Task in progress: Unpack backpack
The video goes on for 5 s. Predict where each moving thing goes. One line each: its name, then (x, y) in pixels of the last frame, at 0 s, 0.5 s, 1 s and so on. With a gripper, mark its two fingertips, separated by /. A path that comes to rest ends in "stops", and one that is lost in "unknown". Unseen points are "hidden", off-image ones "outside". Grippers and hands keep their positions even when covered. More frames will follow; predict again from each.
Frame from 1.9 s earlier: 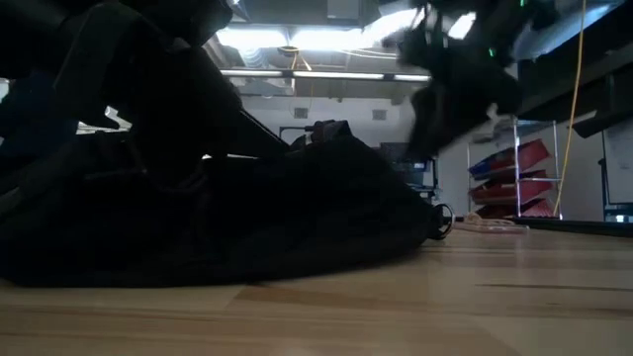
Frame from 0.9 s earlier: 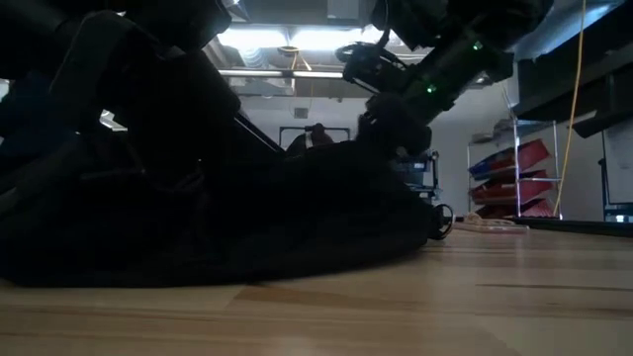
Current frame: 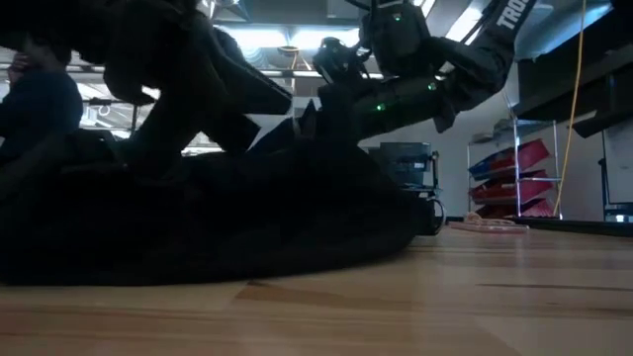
black backpack: (190, 208) (186, 202) (179, 200) (178, 210) (178, 210) (178, 210) (188, 210) (213, 211) (215, 211) (203, 216) (190, 221)
robot's left gripper: (289, 96)/(287, 105) (234, 130)/(232, 142) (242, 123)/(240, 127) (240, 126)/(236, 130) (239, 126)/(233, 130) (238, 127)/(228, 131) (239, 128)/(229, 132) (238, 128)/(228, 131) (238, 129)/(228, 132) (239, 128)/(229, 130) (245, 124)/(238, 124)
robot's right gripper: (262, 142)/(264, 143) (253, 137)/(256, 138) (217, 73)/(220, 76) (231, 149)/(232, 149) (250, 144)/(254, 138) (332, 168)/(327, 154) (277, 190)/(284, 186) (358, 179)/(353, 168) (346, 117)/(346, 116) (309, 201)/(307, 193) (334, 149)/(327, 147)

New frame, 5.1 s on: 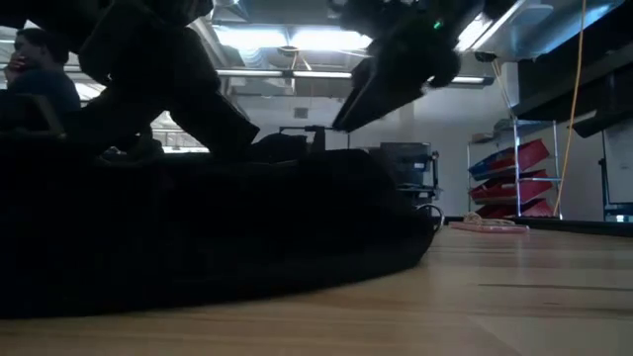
black backpack: (188, 222) (188, 223) (216, 220) (239, 218) (243, 218) (248, 218) (252, 210) (258, 198) (263, 186) (266, 152) (275, 116)
robot's left gripper: (247, 124)/(242, 124) (243, 133)/(236, 132) (239, 135)/(226, 133) (202, 129)/(140, 103) (129, 106)/outside (216, 165)/(144, 224) (240, 178)/(199, 227) (237, 190)/(214, 219) (230, 196)/(228, 199) (255, 128)/(255, 129) (247, 6)/(246, 5)
robot's right gripper: (344, 129)/(336, 130) (300, 142)/(300, 147) (369, 170)/(360, 166) (412, 69)/(392, 93) (467, 149)/(413, 143) (452, 190)/(398, 174) (482, 162)/(407, 161) (428, 257)/(387, 223) (399, 215)/(396, 213) (399, 129)/(398, 129) outside

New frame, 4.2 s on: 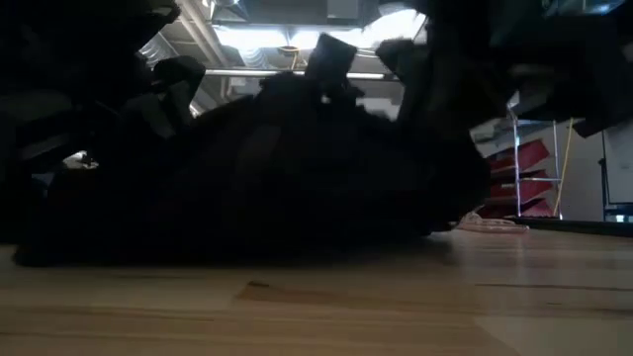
black backpack: (265, 181) (267, 133) (283, 108) (271, 97) (264, 90) (261, 86) (246, 91) (231, 96) (232, 105) (257, 122) (270, 129)
robot's left gripper: (240, 181)/(238, 184) (258, 81)/(257, 81) outside outside outside outside outside outside outside outside outside
robot's right gripper: (399, 157)/(396, 156) (398, 103)/(398, 103) outside outside outside outside outside outside outside outside outside

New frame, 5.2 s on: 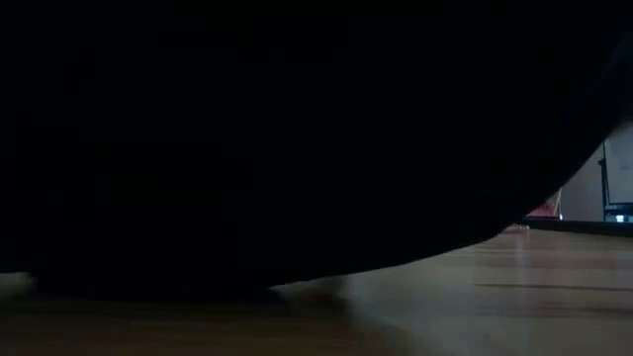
black backpack: (272, 129) (277, 121) (244, 105) (275, 124) (292, 140) (308, 156) (331, 166) (358, 167) (368, 168) stops
robot's left gripper: outside outside outside (284, 34)/(284, 34) (281, 108)/(281, 108) (307, 170)/(307, 170) (331, 186)/(331, 186) (306, 118)/(309, 114) (237, 128)/(232, 124) (258, 186)/(256, 189) (269, 228)/(268, 232)
robot's right gripper: outside outside outside (334, 26)/(334, 26) (358, 112)/(358, 112) (387, 166)/(387, 166) (418, 189)/(418, 189) (433, 197)/(433, 197) (432, 199)/(432, 199) (428, 201)/(430, 201) (399, 171)/(411, 169)

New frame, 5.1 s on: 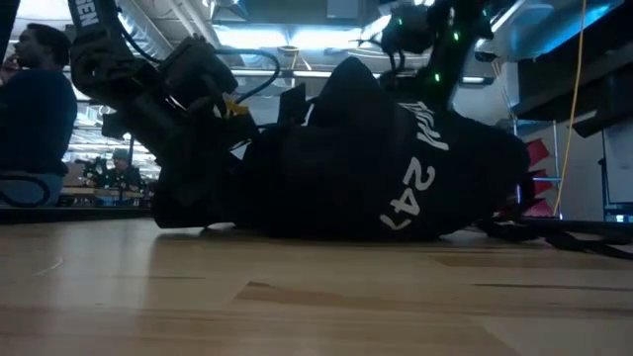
black backpack: (371, 166) (376, 165) (399, 163) (396, 165) (394, 167) (394, 168) (385, 162) (377, 163) (376, 167) stops
robot's left gripper: (270, 227)/(269, 232) (275, 221)/(275, 224) (302, 183)/(302, 183) (306, 77)/(306, 77) (292, 45)/(292, 45) (291, 49)/(291, 49) (281, 15)/(281, 15) outside outside (307, 95)/(297, 111) (320, 160)/(313, 183)
robot's right gripper: (400, 159)/(414, 154) (412, 91)/(423, 85) (450, 61)/(438, 77) outside/(448, 33) (409, 79)/(369, 85) (378, 184)/(351, 157) (371, 160)/(370, 160) outside outside (420, 50)/(411, 53) (445, 60)/(432, 61)

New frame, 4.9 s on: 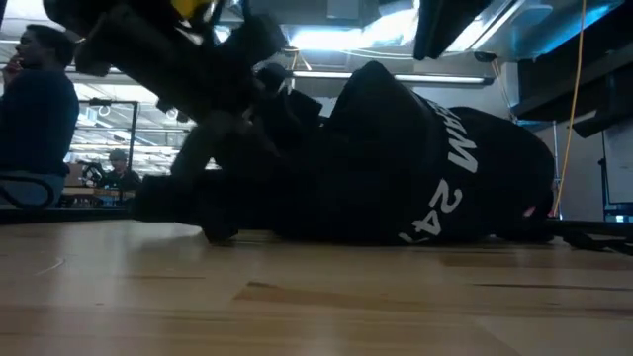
black backpack: (378, 169) (382, 158) (359, 133) (265, 144) (213, 172) (225, 175) (238, 177) (248, 178) (300, 182) (336, 184) (351, 184)
robot's left gripper: (319, 156)/(311, 184) (329, 148)/(329, 148) outside (272, 65)/(272, 65) (195, 161)/(195, 161) (238, 141)/(237, 142) outside (162, 129)/(149, 127) (201, 172)/(200, 182) (249, 94)/(248, 96) (146, 88)/(131, 85)
robot's right gripper: (434, 56)/(423, 58) (482, 53)/(463, 55) outside/(544, 1) outside (499, 69)/(482, 65) (370, 18)/(352, 32) (306, 61)/(304, 67) (381, 194)/(373, 190) (436, 178)/(427, 178) (386, 91)/(382, 100) (289, 62)/(291, 71)

